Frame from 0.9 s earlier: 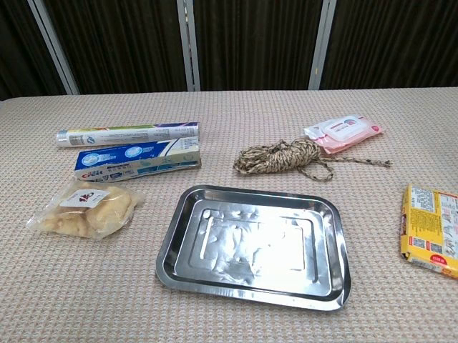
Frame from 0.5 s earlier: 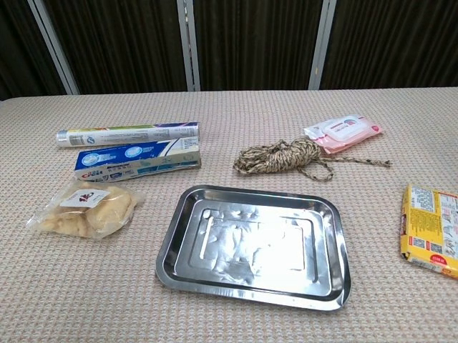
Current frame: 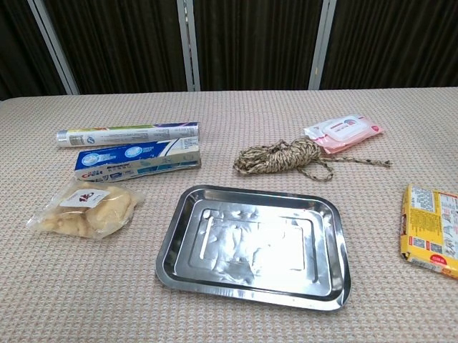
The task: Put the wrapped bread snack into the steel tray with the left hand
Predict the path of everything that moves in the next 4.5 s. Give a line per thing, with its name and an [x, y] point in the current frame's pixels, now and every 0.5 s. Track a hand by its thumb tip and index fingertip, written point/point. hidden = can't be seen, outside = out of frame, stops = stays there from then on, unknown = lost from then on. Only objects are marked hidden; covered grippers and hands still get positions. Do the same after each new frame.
wrapped bread snack: [88, 209] [88, 209] [88, 209] [88, 209] [89, 210] [95, 192] [143, 188] [233, 216] [269, 242] [269, 242]
left robot hand: outside outside [35, 230]/[82, 167] [79, 239]/[119, 178] [98, 234]/[128, 189] [114, 201]/[135, 167] [160, 195]/[179, 160] [199, 209]/[228, 140] [106, 186]/[133, 83] [0, 168]/[12, 63]

